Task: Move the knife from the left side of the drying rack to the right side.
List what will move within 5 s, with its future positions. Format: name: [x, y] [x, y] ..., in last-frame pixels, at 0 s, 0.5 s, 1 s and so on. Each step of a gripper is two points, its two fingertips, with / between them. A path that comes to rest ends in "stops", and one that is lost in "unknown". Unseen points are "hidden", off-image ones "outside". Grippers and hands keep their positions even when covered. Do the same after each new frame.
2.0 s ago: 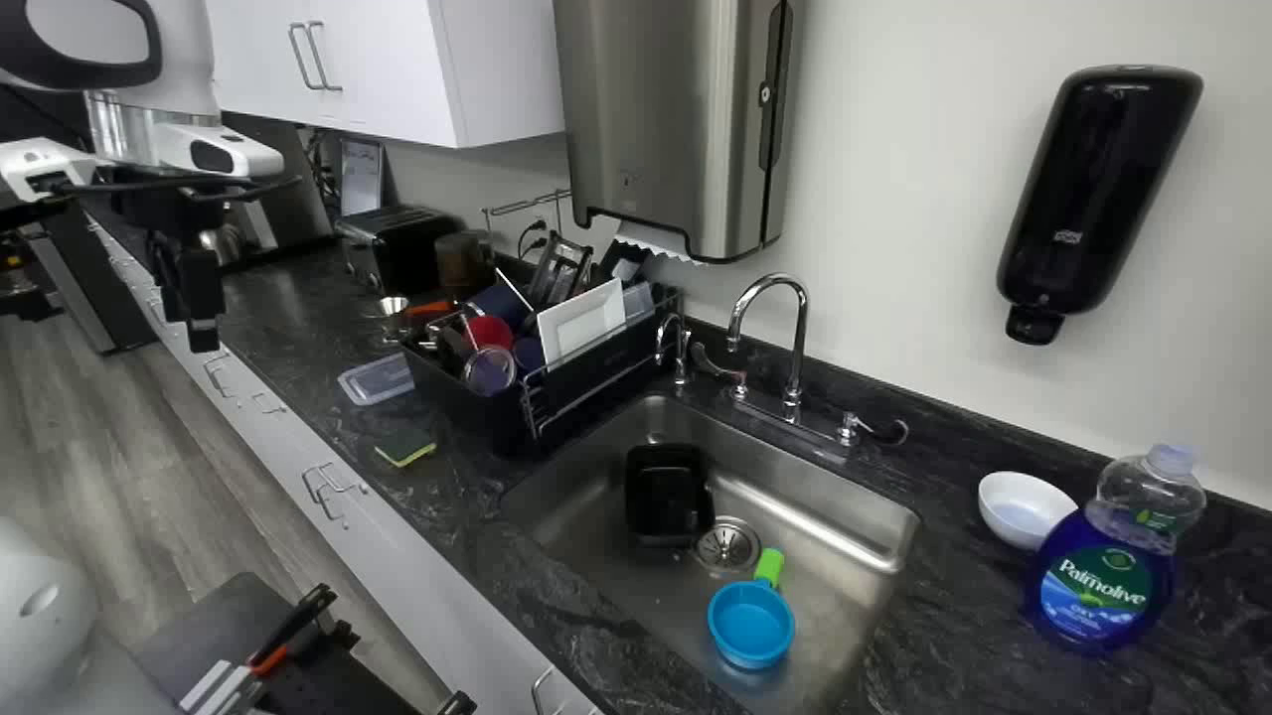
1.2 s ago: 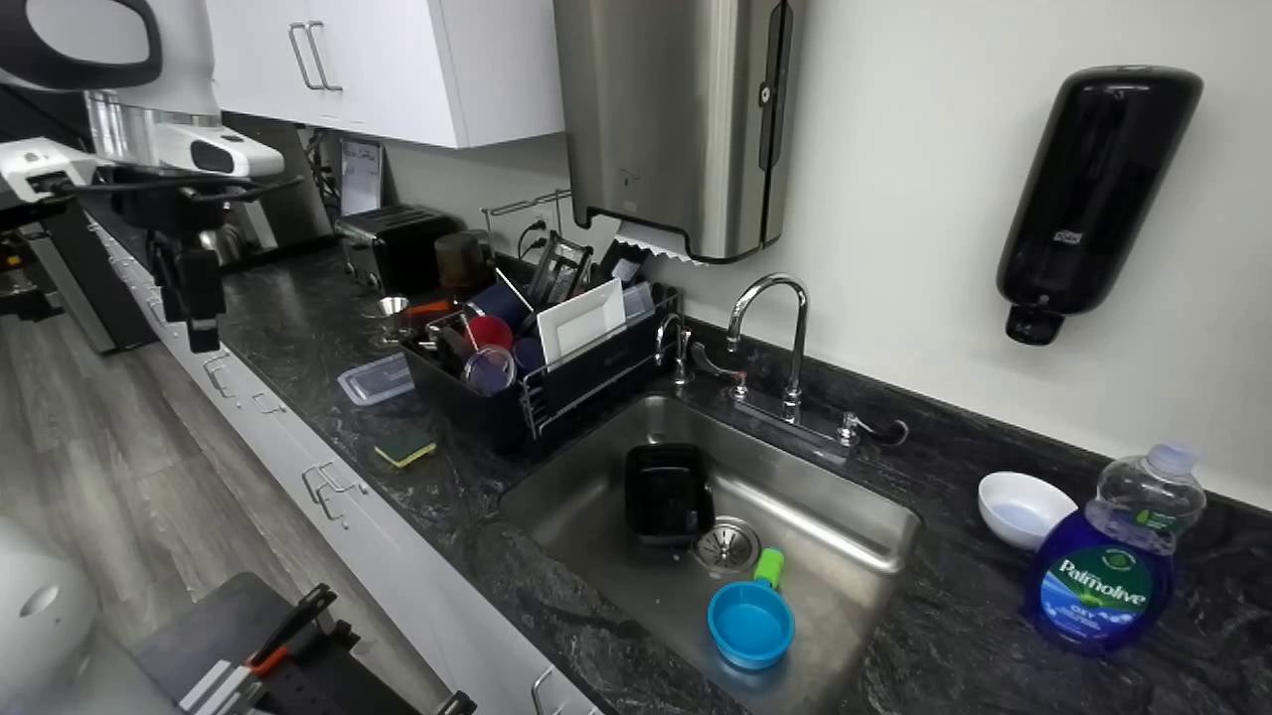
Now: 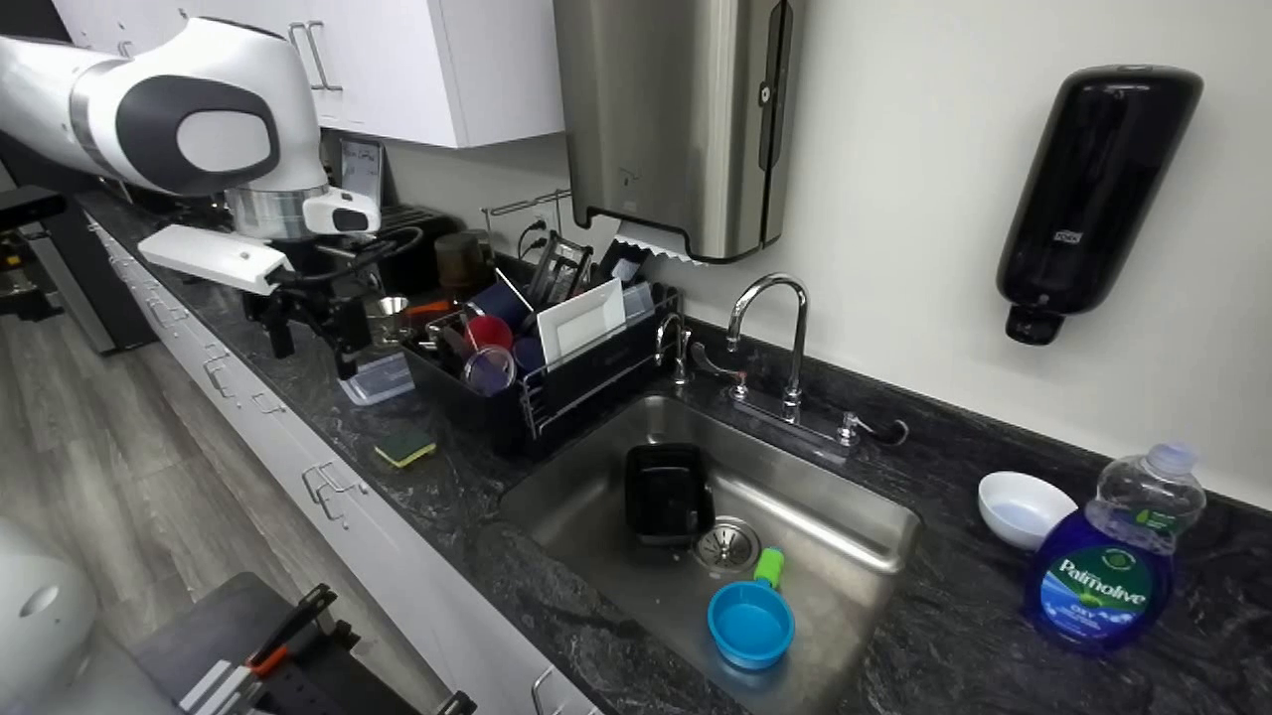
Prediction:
gripper: [353, 372]/[293, 355] [386, 356]/[317, 352] [409, 330]/[334, 340] [424, 335]/[351, 347] [420, 341]/[347, 353] [422, 358]/[356, 380] [447, 336]/[395, 369] [446, 293]/[402, 333] [436, 298]/[397, 342] [443, 309]/[402, 351] [444, 308]/[402, 350]

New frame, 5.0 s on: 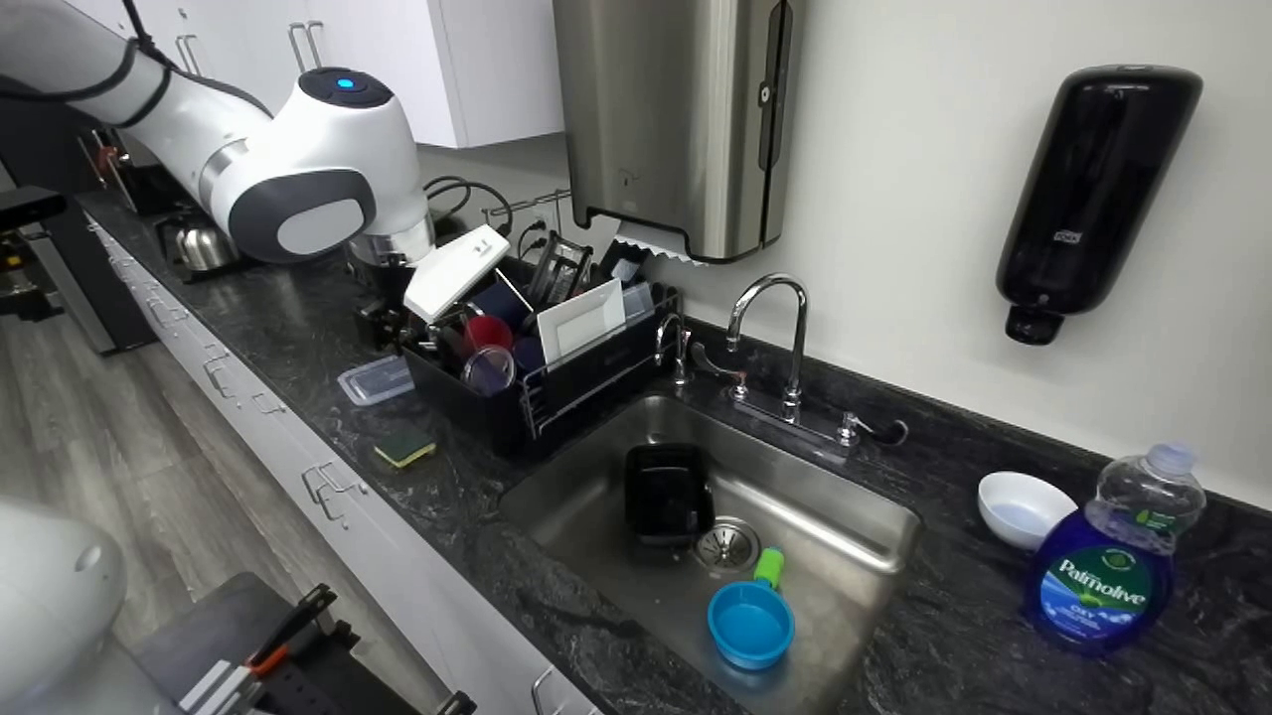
gripper: [444, 308]/[402, 350] [430, 302]/[392, 346] [416, 288]/[387, 337] [417, 293]/[392, 343] [413, 276]/[390, 327] [434, 308]/[408, 356] [439, 312]/[413, 360] stops

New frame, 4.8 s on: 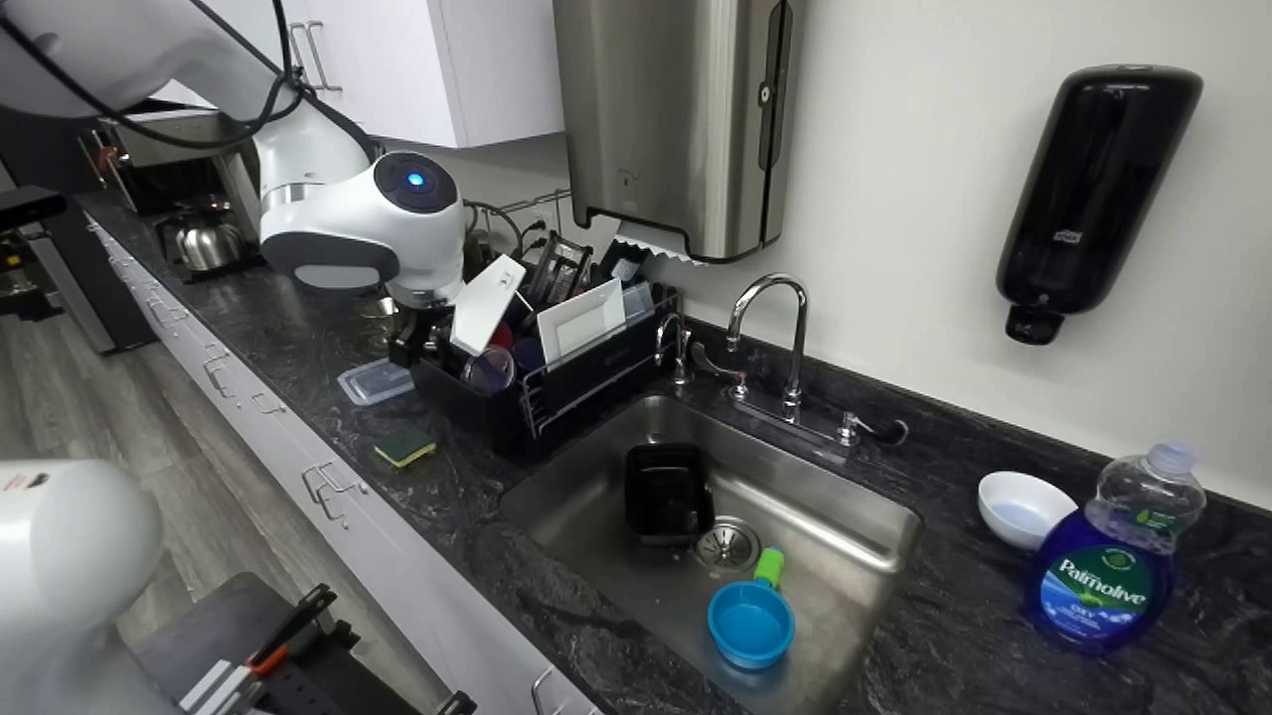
knife with dark handle: [423, 365] [423, 365] [423, 365] [423, 365] [423, 365] [423, 365] [422, 363] [419, 352] [419, 334] [422, 313] [424, 294]
gripper: [444, 313]/[417, 360] [439, 325]/[426, 352] [439, 331]/[437, 337] [431, 324]/[429, 330] [414, 315]/[412, 322] [406, 311]/[405, 318] [395, 297]/[396, 303] [394, 288]/[395, 293] [413, 273]/[414, 277] [419, 260]/[419, 265] [421, 254]/[420, 258]

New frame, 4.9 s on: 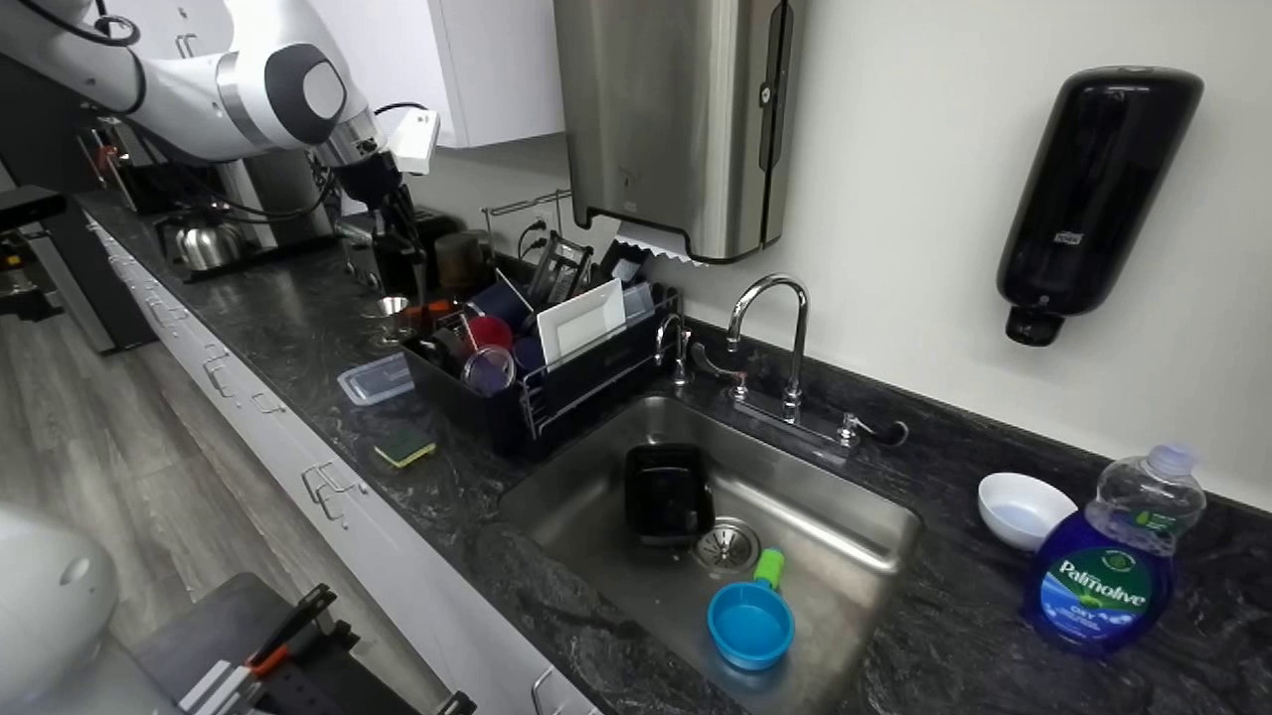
knife with dark handle: [423, 298] [427, 282] [430, 266] [436, 243] [444, 214] [445, 214] [445, 219] [447, 219] [442, 211] [431, 207] [427, 224]
gripper: [421, 254]/[420, 258] [429, 253]/[427, 257] [438, 239]/[433, 243] [436, 215]/[431, 219] [441, 179]/[434, 184] [444, 188]/[437, 193] [442, 188]/[435, 193] [442, 188]/[435, 193] [445, 180]/[437, 184] [418, 174]/[409, 177] [422, 195]/[414, 199]

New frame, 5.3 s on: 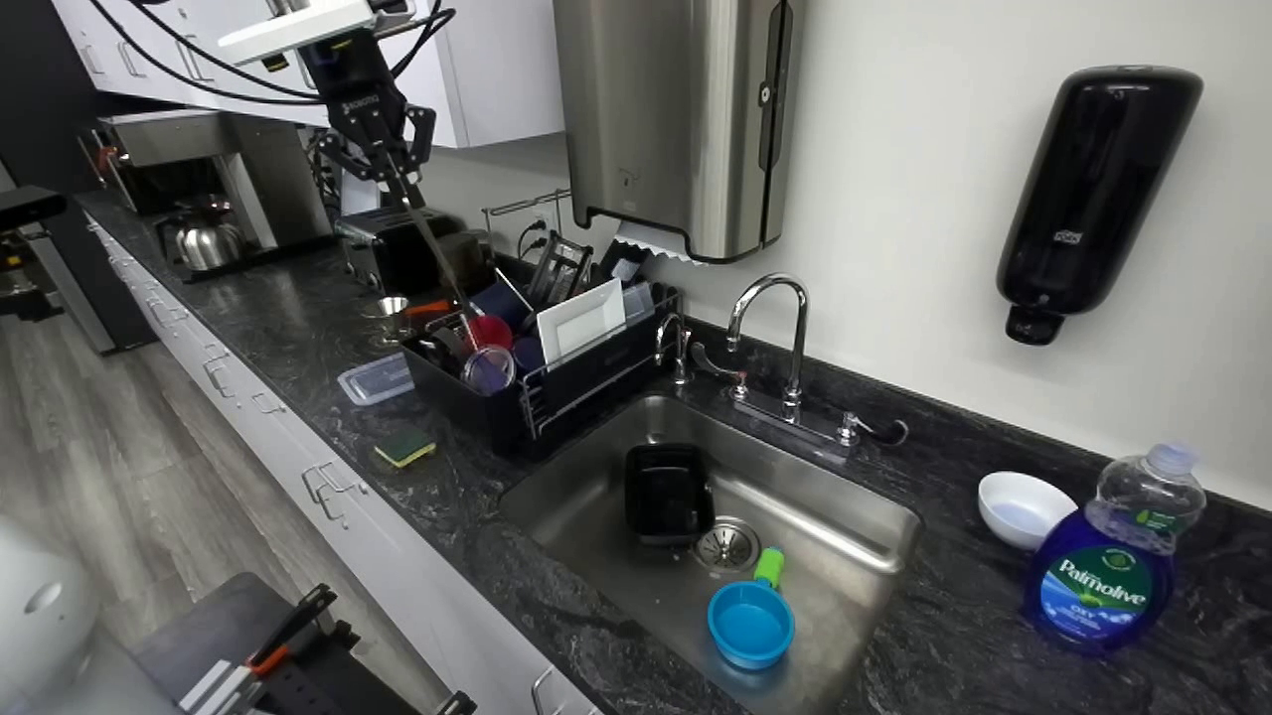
knife with dark handle: [425, 234] [418, 247] [413, 260] [426, 265] [436, 256] [446, 254] [448, 261] [449, 268] [450, 280] [454, 297] [457, 309]
gripper: [421, 205]/[412, 208] [404, 218]/[395, 220] [414, 233]/[404, 234] [428, 247]/[419, 249] [438, 234]/[429, 237] [453, 238]/[444, 240] [454, 249]/[445, 251] [453, 255]/[444, 257] [455, 261]/[446, 264] [456, 274]/[447, 277] [458, 289]/[449, 291]

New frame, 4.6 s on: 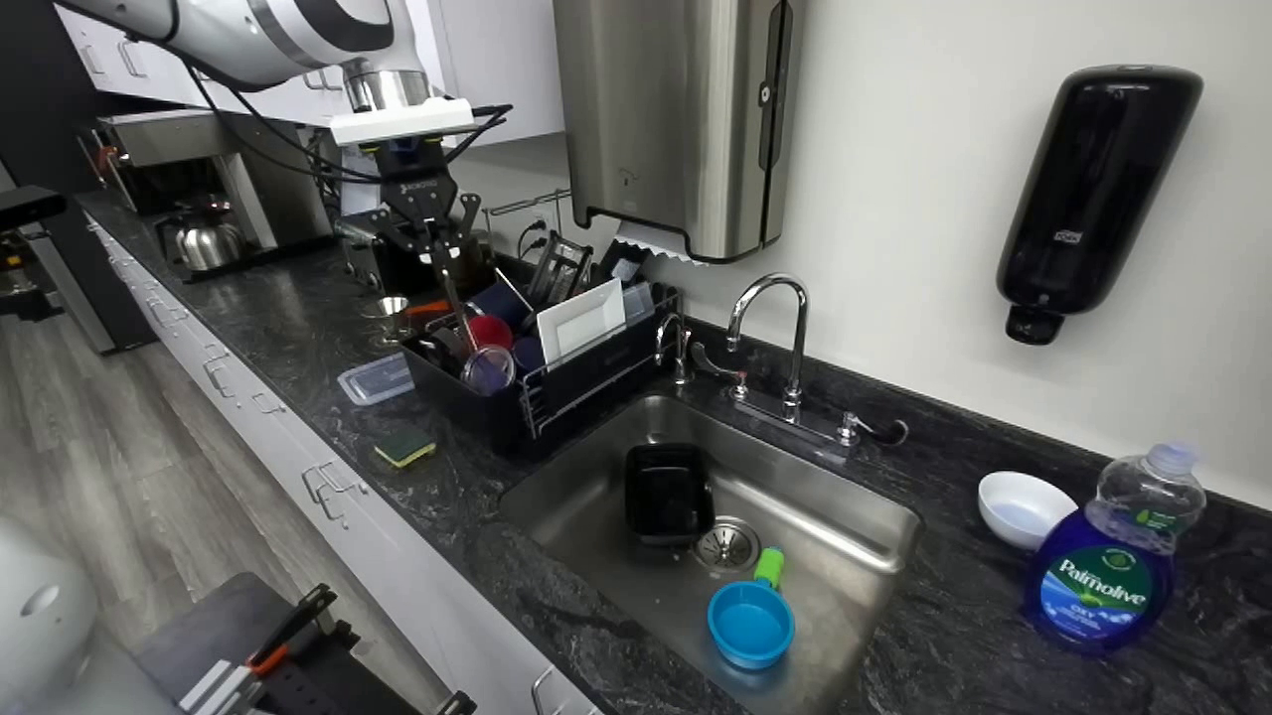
knife with dark handle: [455, 300] [458, 311] [460, 323] [462, 332] [462, 340] [463, 348] [463, 359] [463, 369] stops
gripper: [456, 277]/[447, 279] [458, 293]/[449, 295] [461, 305]/[452, 307] [463, 311]/[454, 314] [466, 324]/[457, 327] [466, 331]/[457, 333] [469, 349]/[440, 357] [482, 339]/[421, 357] [481, 289]/[416, 307] [477, 257]/[414, 272] [506, 249]/[450, 255]

